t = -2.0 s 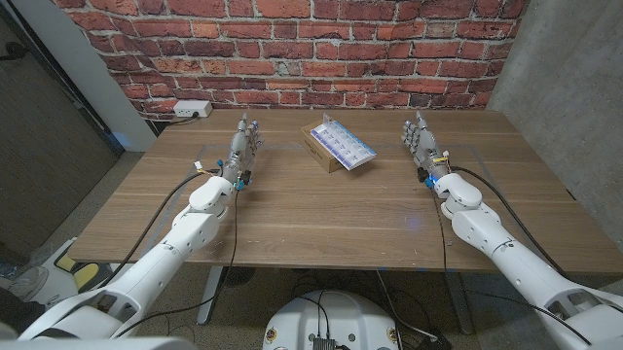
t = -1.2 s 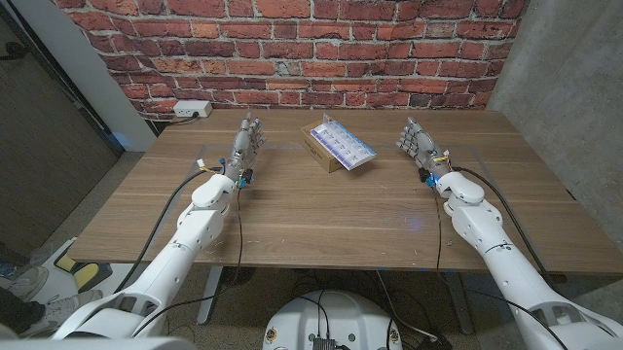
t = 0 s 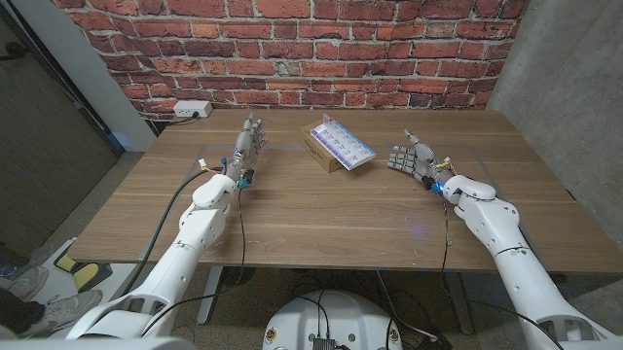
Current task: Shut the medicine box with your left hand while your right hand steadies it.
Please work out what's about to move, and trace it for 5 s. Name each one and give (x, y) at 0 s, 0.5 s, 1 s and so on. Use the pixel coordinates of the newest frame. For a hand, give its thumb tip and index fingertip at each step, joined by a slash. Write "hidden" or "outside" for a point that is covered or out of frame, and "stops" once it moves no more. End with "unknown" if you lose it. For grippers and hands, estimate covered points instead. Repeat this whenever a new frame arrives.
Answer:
blue and purple translucent pill organizer: (343, 144) (343, 144) (343, 144) (343, 144) (342, 144) (341, 145) (340, 146) (339, 144) (340, 140) (341, 133) (342, 127)
left robot hand: (251, 114)/(260, 120) (250, 114)/(260, 121) (250, 114)/(259, 121) (250, 115)/(259, 122) (250, 115)/(259, 122) (250, 116)/(259, 122) (250, 116)/(259, 122) (249, 116)/(258, 122) (251, 116)/(260, 122) (255, 114)/(261, 120) (265, 110)/(269, 118)
right robot hand: (405, 130)/(393, 148) (396, 133)/(385, 151) (387, 135)/(379, 155) (379, 137)/(373, 158) (372, 138)/(367, 160) (366, 141)/(363, 160) (360, 149)/(360, 160) (356, 155)/(358, 159) (358, 149)/(359, 154) (360, 144)/(361, 148) (362, 140)/(363, 143)

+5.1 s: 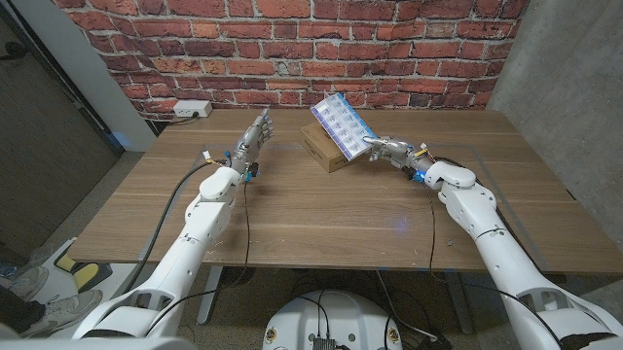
left robot hand: (267, 109)/(271, 118) (274, 105)/(280, 117) (280, 100)/(289, 117) (282, 96)/(292, 116) (288, 94)/(294, 114) (295, 92)/(297, 112) (303, 93)/(301, 112) (311, 95)/(306, 112) (317, 104)/(307, 114) (321, 112)/(310, 116) (323, 116)/(314, 116)
right robot hand: (363, 139)/(363, 142) (365, 140)/(365, 140) (366, 141)/(367, 139) (366, 142)/(368, 138) (366, 143)/(368, 138) (365, 144)/(367, 139) (365, 146)/(367, 139) (365, 147)/(367, 140) (365, 147)/(368, 141) (368, 144)/(370, 139) (374, 137)/(376, 133)

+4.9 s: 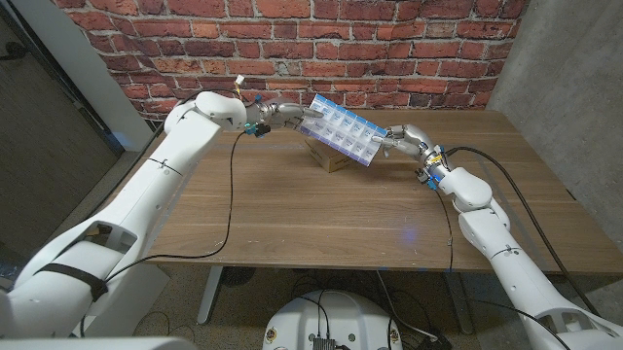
blue and purple translucent pill organizer: (343, 129) (349, 127) (351, 127) (353, 127) (356, 123) (359, 117) (360, 112) stops
left robot hand: (322, 115)/(313, 116) (324, 120)/(317, 117) (323, 124)/(319, 116) (324, 127)/(321, 114) (327, 122)/(323, 109) (332, 115)/(327, 103) (336, 107)/(329, 97) (340, 98)/(331, 91) (340, 94)/(330, 89) (335, 91)/(329, 90) (331, 88)/(329, 91)
right robot hand: (373, 138)/(375, 133) (380, 133)/(382, 130) (384, 132)/(386, 130) (386, 132)/(387, 129) (389, 129)/(390, 127) (392, 125)/(391, 124) (393, 122)/(390, 124) (396, 119)/(389, 124) (397, 122)/(389, 127) stops

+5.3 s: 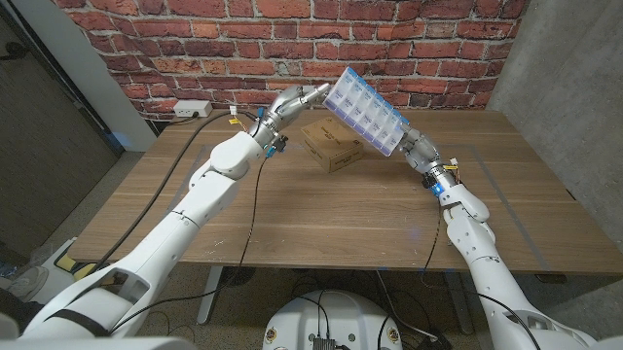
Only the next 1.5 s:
left robot hand: (328, 86)/(328, 91) (327, 90)/(328, 87) (327, 94)/(325, 82) (321, 94)/(317, 77)

